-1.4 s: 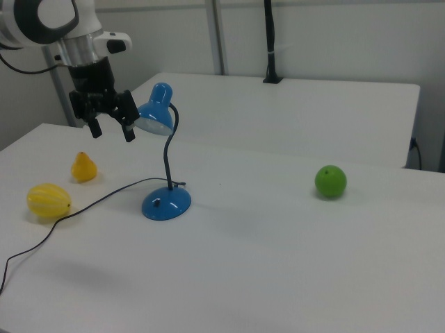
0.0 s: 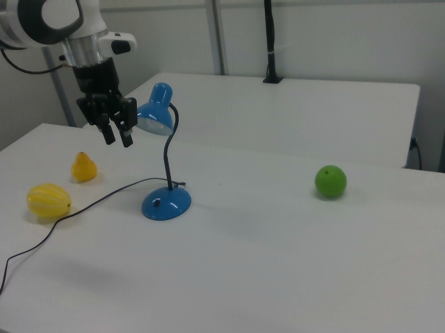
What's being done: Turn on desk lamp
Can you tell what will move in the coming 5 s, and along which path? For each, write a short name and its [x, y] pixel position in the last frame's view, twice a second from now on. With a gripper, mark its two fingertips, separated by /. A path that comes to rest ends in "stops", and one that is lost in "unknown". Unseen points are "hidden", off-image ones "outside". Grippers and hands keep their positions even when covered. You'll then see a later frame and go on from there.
black robot gripper: [111, 143]/[128, 146] [116, 150]/[123, 149] [125, 167]/[129, 166] [136, 187]/[139, 186] [142, 191]/[145, 190] [148, 195]/[151, 193] [154, 199]/[157, 197] [155, 202]/[158, 200] stops

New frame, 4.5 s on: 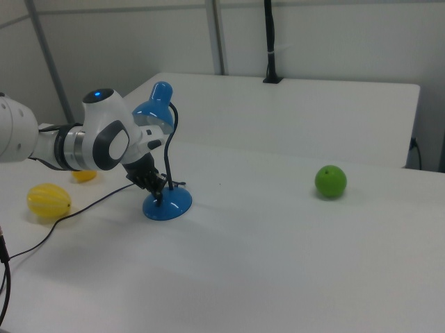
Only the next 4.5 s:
black robot gripper: [158, 202]/[161, 200] [158, 202]/[161, 200] [158, 203]/[161, 200] [158, 203]/[161, 200] [158, 203]/[161, 201] [158, 204]/[161, 202] [146, 197]/[149, 195] [130, 188]/[134, 186] [118, 174]/[122, 172] [114, 153]/[118, 151]

